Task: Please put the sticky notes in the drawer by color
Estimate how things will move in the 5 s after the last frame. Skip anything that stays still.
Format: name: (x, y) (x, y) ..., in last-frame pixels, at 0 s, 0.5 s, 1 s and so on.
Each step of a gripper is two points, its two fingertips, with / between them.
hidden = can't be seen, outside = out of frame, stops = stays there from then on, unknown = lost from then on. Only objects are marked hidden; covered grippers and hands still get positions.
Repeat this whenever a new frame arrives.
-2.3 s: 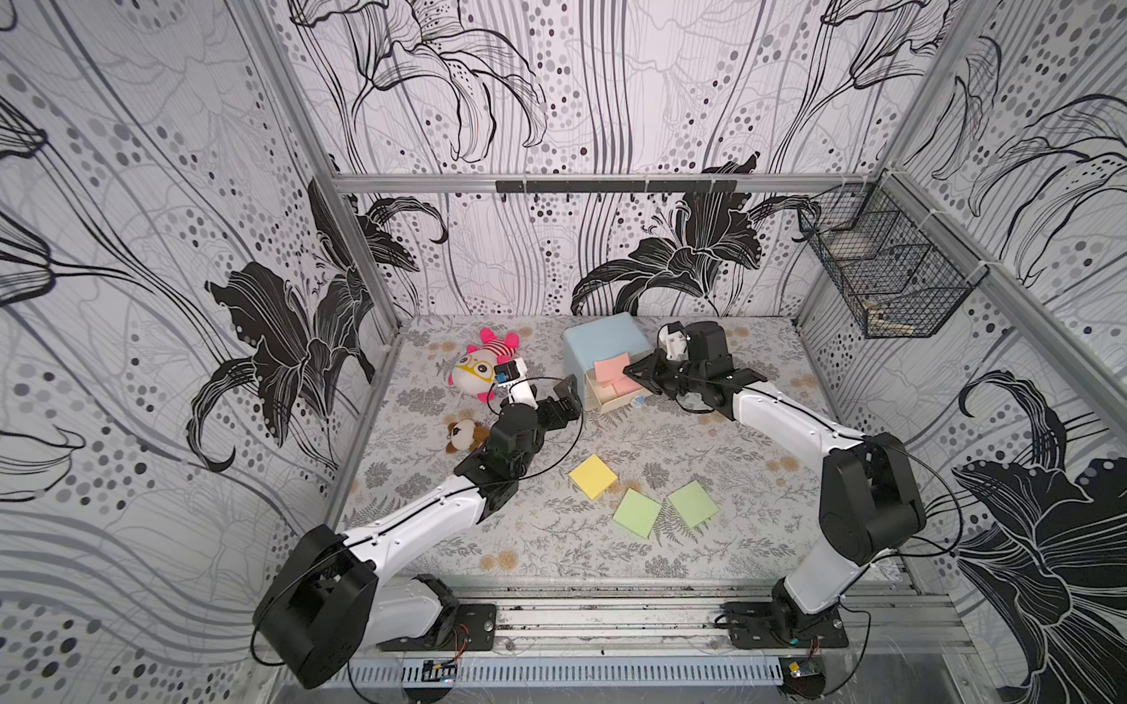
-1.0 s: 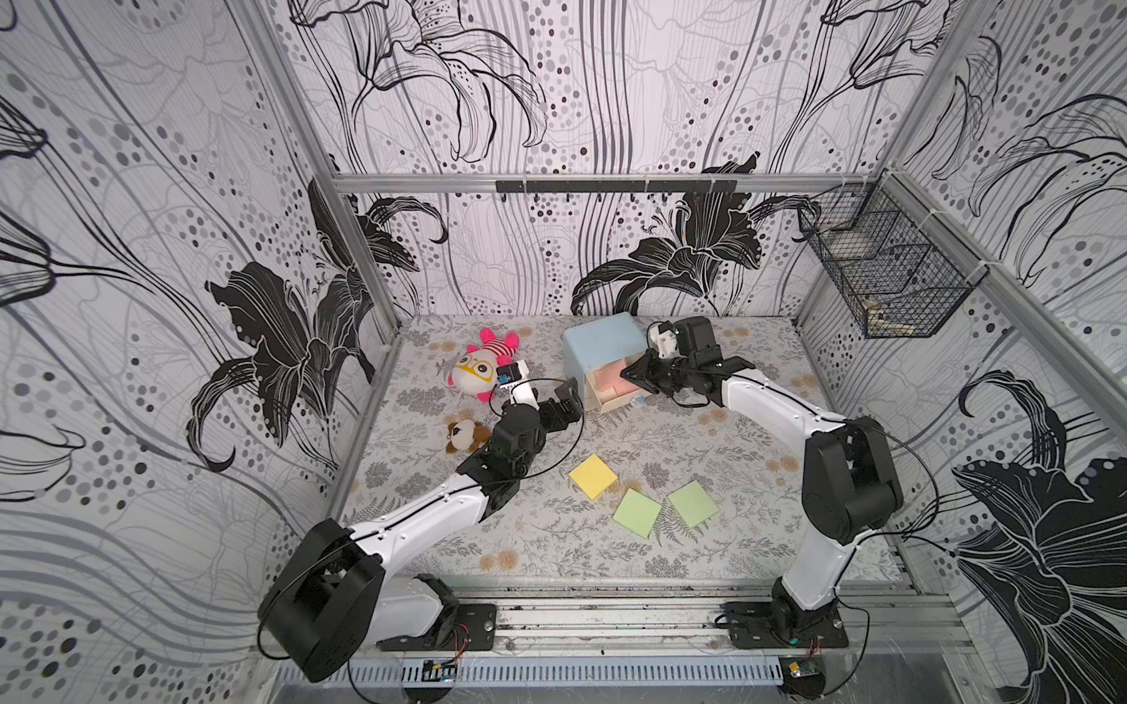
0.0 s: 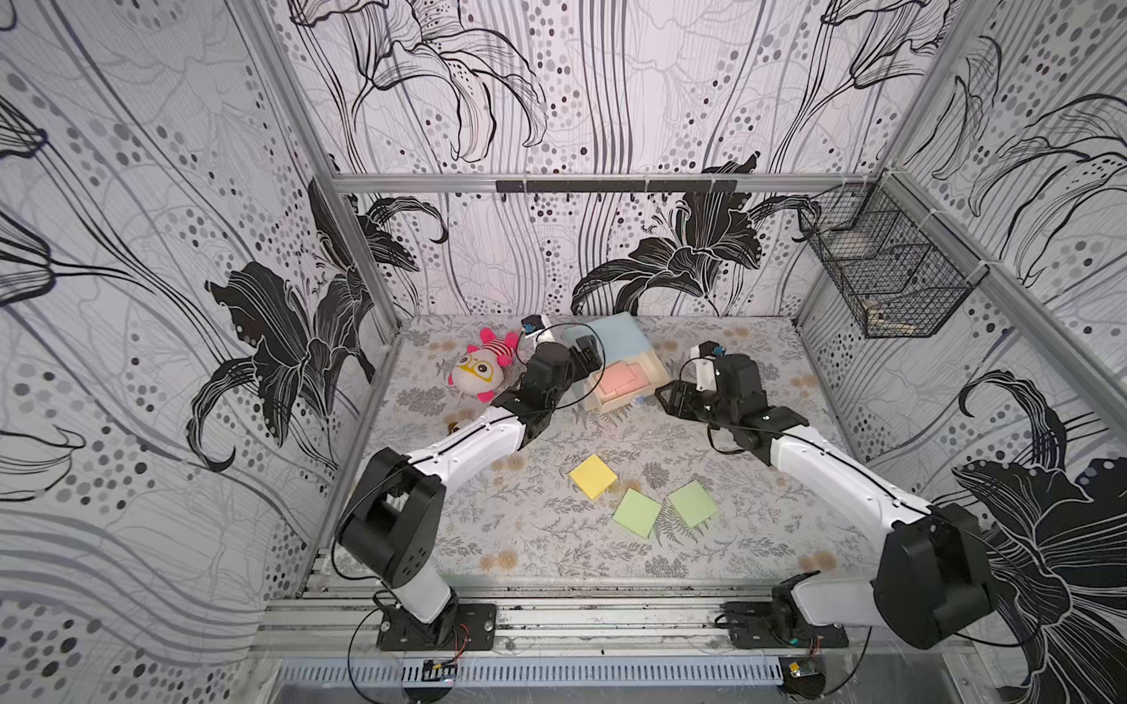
pink sticky note pad: (620, 378) (623, 378) (619, 371) (610, 362) (600, 351) (591, 344) stops
light blue drawer cabinet: (609, 357) (609, 357) (606, 353) (599, 348) (587, 342) (574, 337) stops
cream drawer with blue handle: (627, 380) (629, 380) (623, 373) (615, 362) (605, 351) (597, 344) stops
robot's left gripper: (552, 353)/(587, 339) (566, 365)/(590, 354) (567, 363)/(586, 355) (567, 361)/(583, 354) (565, 370)/(579, 364) (565, 368)/(579, 362) (560, 368)/(580, 360) (532, 350)/(566, 332) (509, 312)/(542, 294) (525, 282)/(556, 277) (545, 296)/(561, 296)
robot's right gripper: (655, 392)/(677, 396) (646, 413)/(657, 414) (636, 398)/(642, 399) (630, 382)/(634, 383) (620, 366)/(624, 367) (613, 352)/(617, 352) (617, 370)/(626, 371) (620, 366)/(629, 368) (630, 348)/(651, 353) (633, 344)/(655, 350) (641, 356)/(663, 362)

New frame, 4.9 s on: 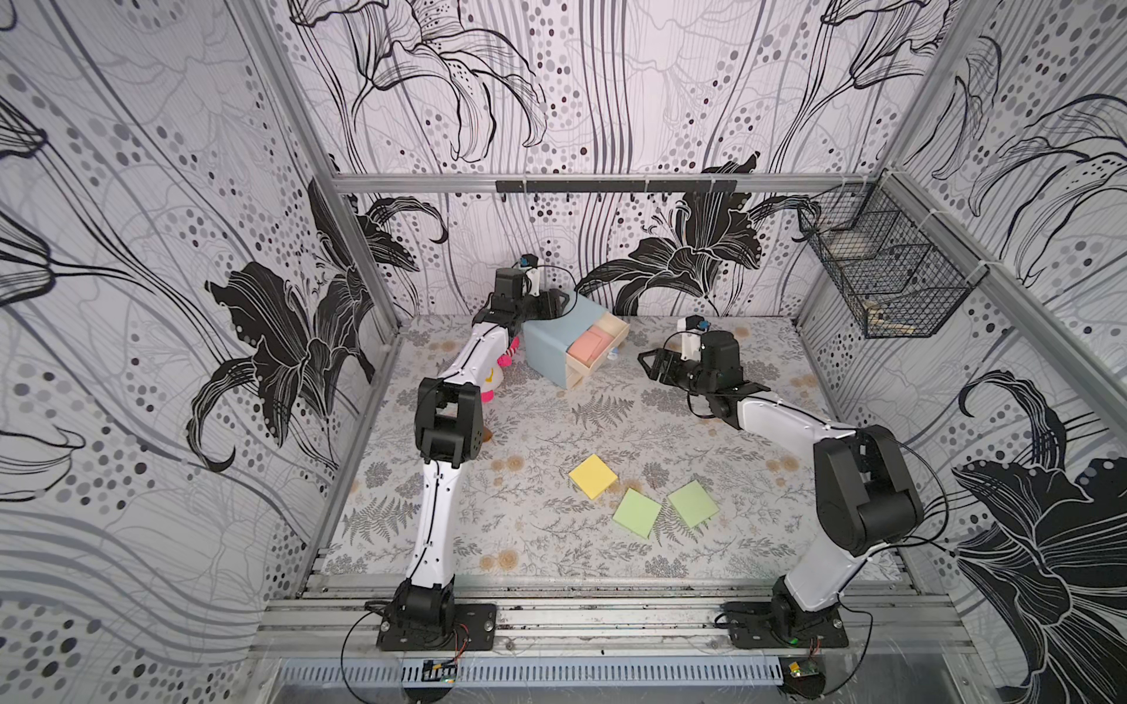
pink sticky note pad: (588, 347) (595, 356) (603, 364) hidden hidden hidden hidden hidden hidden hidden hidden
light blue drawer cabinet: (569, 340) (577, 348) (585, 356) (588, 358) (588, 358) (588, 359) (588, 359) (587, 359) (576, 357) stops
cream drawer with blue handle: (595, 345) (603, 354) (611, 363) (609, 361) (601, 355) (593, 350) (592, 348) (590, 348) (578, 347) stops
robot's left gripper: (542, 295)/(560, 295) (561, 304)/(572, 306) (565, 309)/(575, 312) (570, 312)/(580, 315) (571, 314)/(583, 319) (558, 294)/(589, 298) (524, 349)/(561, 346) (500, 392)/(537, 383) (501, 398)/(538, 388) (510, 388)/(545, 376) (527, 353)/(559, 339)
robot's right gripper: (640, 356)/(663, 362) (641, 358)/(659, 363) (644, 376)/(652, 378) (627, 368)/(635, 370) (620, 359)/(627, 361) (644, 396)/(662, 400) (625, 403)/(643, 405) (597, 387)/(604, 387) (567, 374)/(572, 374) (589, 388)/(608, 386) (607, 383)/(623, 386)

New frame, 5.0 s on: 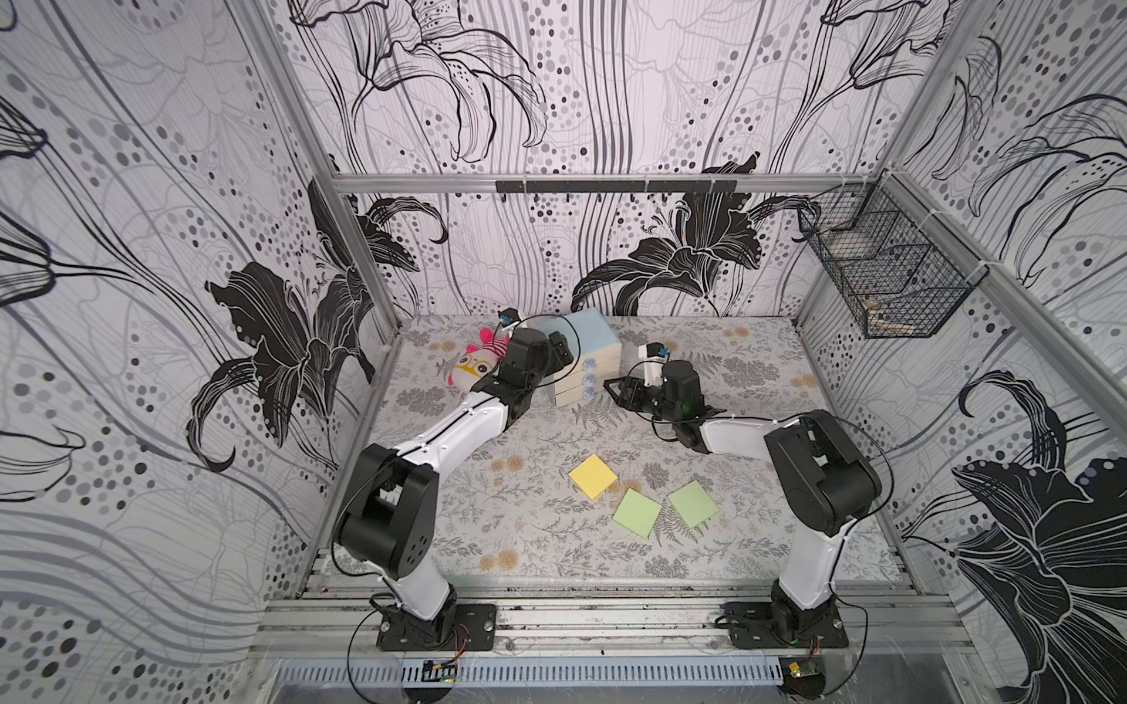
cream drawer with blue handle: (578, 363) (576, 363) (575, 360) (574, 359) (580, 366) (589, 376) (595, 380) stops
robot's left gripper: (528, 353)/(559, 338) (532, 360)/(556, 348) (535, 356)/(555, 346) (537, 355)/(555, 346) (537, 355)/(555, 346) (537, 355)/(555, 346) (537, 356)/(558, 346) (530, 349)/(565, 334) (494, 399)/(533, 386) (492, 416)/(531, 401) (494, 412)/(531, 398)
robot's right gripper: (606, 382)/(621, 384) (586, 375)/(599, 377) (583, 372)/(594, 375) (583, 370)/(593, 372) (593, 381)/(602, 383) (603, 395)/(612, 396) (607, 399)/(626, 402) (606, 431)/(637, 424) (603, 460)/(625, 451) (617, 467)/(627, 464) (599, 498)/(606, 493)

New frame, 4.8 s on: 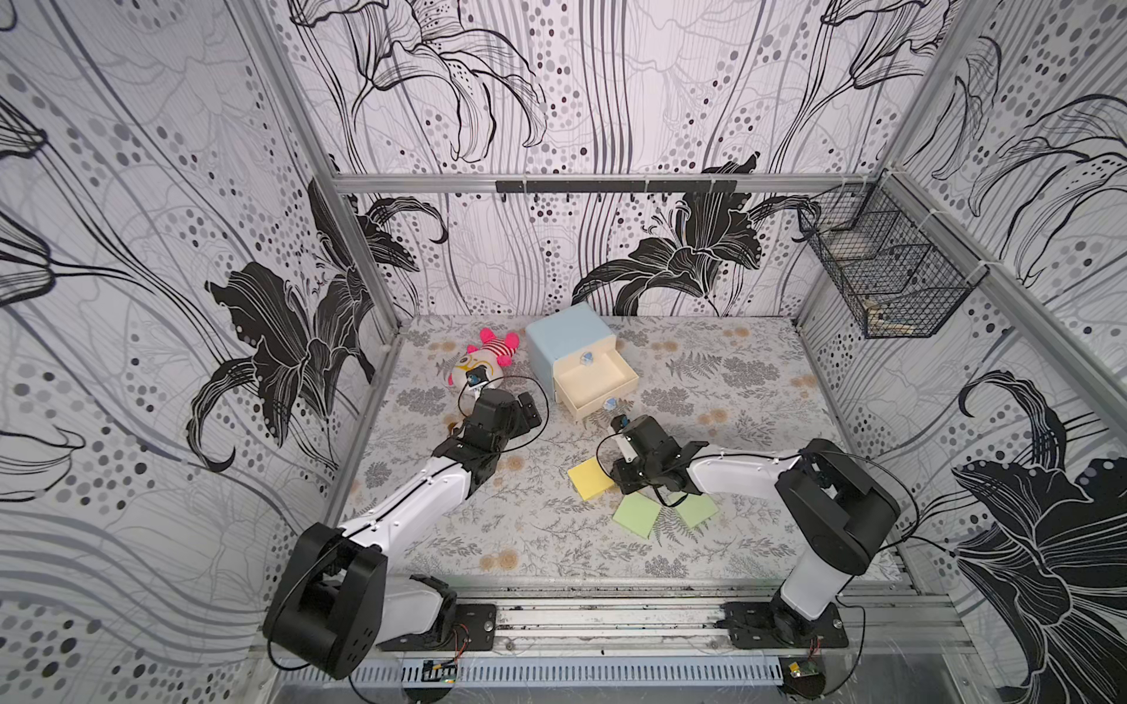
yellow sticky note pad: (590, 477) (581, 479) (581, 479) (584, 480) (582, 479) (581, 479) (581, 479) (581, 477) (590, 427) (596, 383) (596, 374)
robot's left gripper: (493, 415)/(531, 401) (494, 414)/(531, 400) (472, 427)/(506, 407) (462, 435)/(494, 413) (462, 435)/(494, 413) (463, 435)/(495, 413) (464, 436)/(496, 413) stops
robot's right gripper: (611, 476)/(620, 473) (587, 503)/(593, 498) (564, 488)/(589, 455) (557, 486)/(573, 447) (561, 486)/(578, 450) (562, 489)/(582, 454) (563, 484)/(580, 456) (562, 483)/(579, 455) (568, 435)/(588, 411) (578, 361)/(603, 343) (585, 362)/(610, 346)

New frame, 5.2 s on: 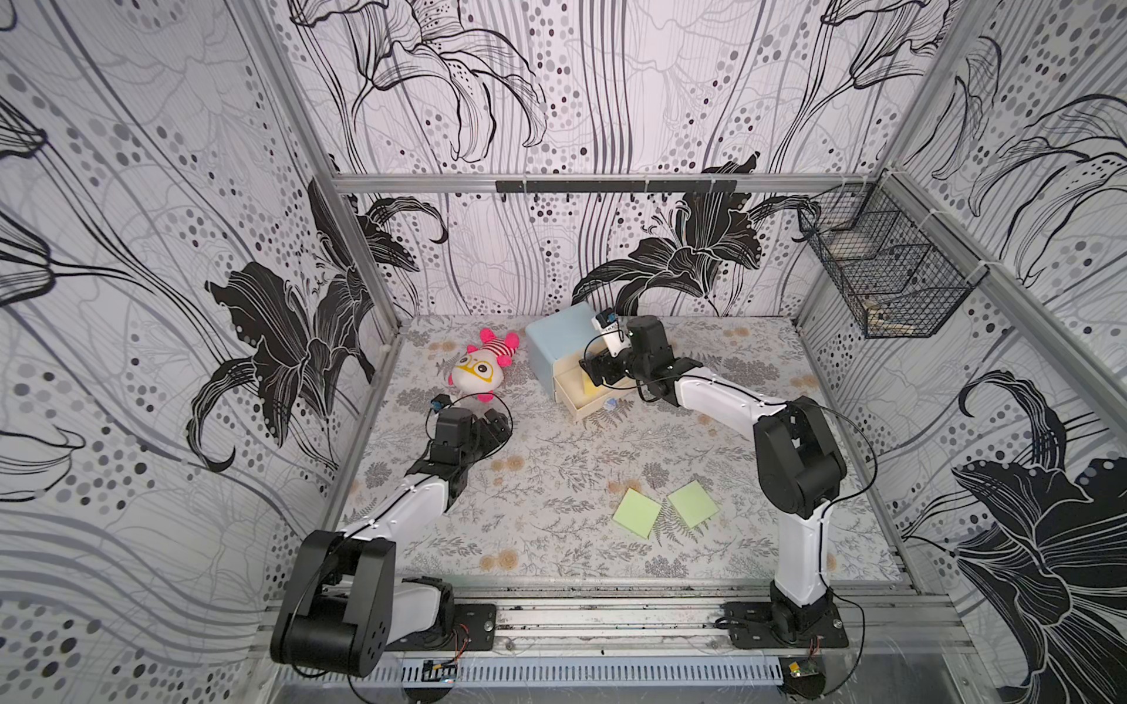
cream drawer with blue handle: (597, 380) (597, 380) (596, 380) (595, 380) (592, 378) (578, 364) (571, 354) (573, 354) (577, 355) (580, 356) (588, 364)
yellow sticky note pad: (595, 377) (592, 380) (589, 382) (589, 382) (586, 380) (573, 367) hidden hidden hidden hidden hidden
robot's left gripper: (472, 440)/(503, 418) (474, 436)/(505, 415) (505, 385)/(536, 366) (532, 356)/(556, 340) (533, 358)/(551, 345) (536, 357)/(552, 346) (536, 357)/(553, 345) (531, 357)/(561, 336) (538, 352)/(562, 336) (545, 352)/(567, 340) (559, 378)/(582, 367)
robot's right gripper: (582, 361)/(611, 343) (588, 368)/(620, 350) (613, 406)/(641, 393) (617, 414)/(631, 408) (611, 405)/(620, 401) (598, 383)/(607, 379) (592, 371)/(606, 366) (607, 305)/(631, 300) (593, 321)/(612, 320) (606, 327)/(619, 328) (616, 347)/(634, 346)

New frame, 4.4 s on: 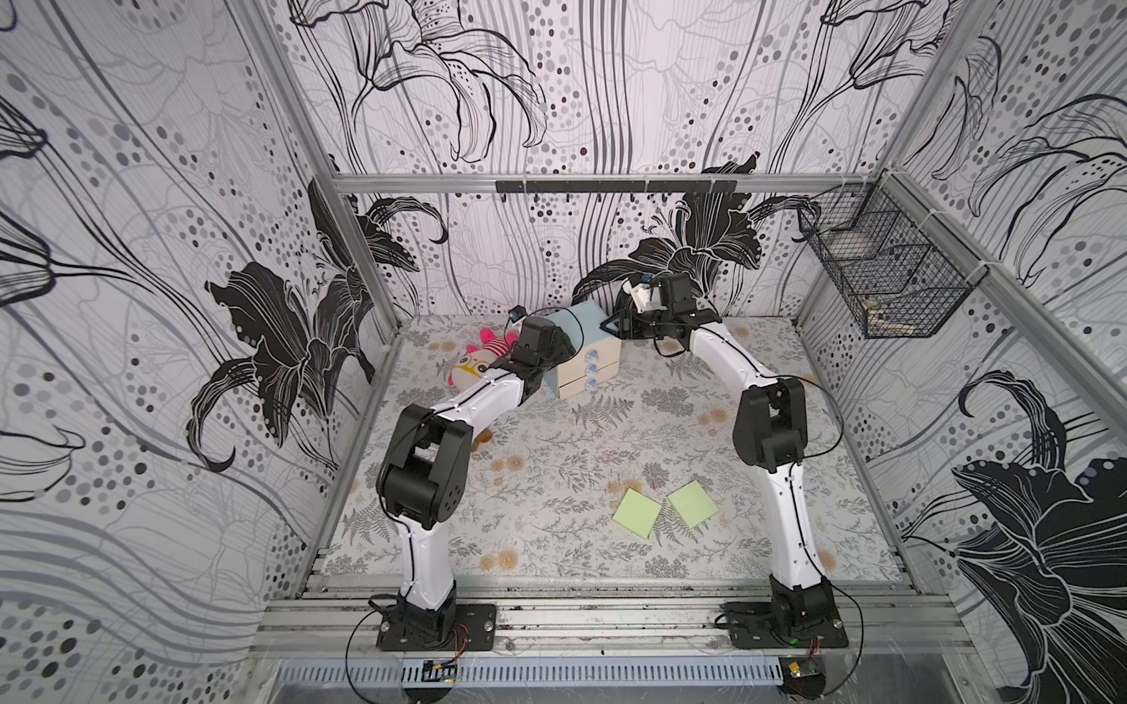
light blue drawer cabinet: (578, 350) (584, 358) (590, 366) stops
cream drawer with blue handle: (579, 338) (587, 346) (594, 354) stops
cream drawer with blue handle: (579, 370) (587, 378) (594, 386) (595, 387) (595, 387) (595, 387) (595, 387) (597, 391) (608, 405) (611, 408) (615, 412)
robot's left gripper: (544, 351)/(565, 337) (559, 378)/(582, 367) stops
robot's right gripper: (603, 325)/(616, 325) (614, 346)/(632, 345) (638, 376)/(662, 373) (617, 415)/(633, 416) (603, 405)/(616, 406) (600, 402)/(612, 404) (600, 402)/(609, 404) (606, 409)/(614, 411) (620, 426)/(629, 428) (624, 431)/(634, 432) (628, 431)/(649, 434)

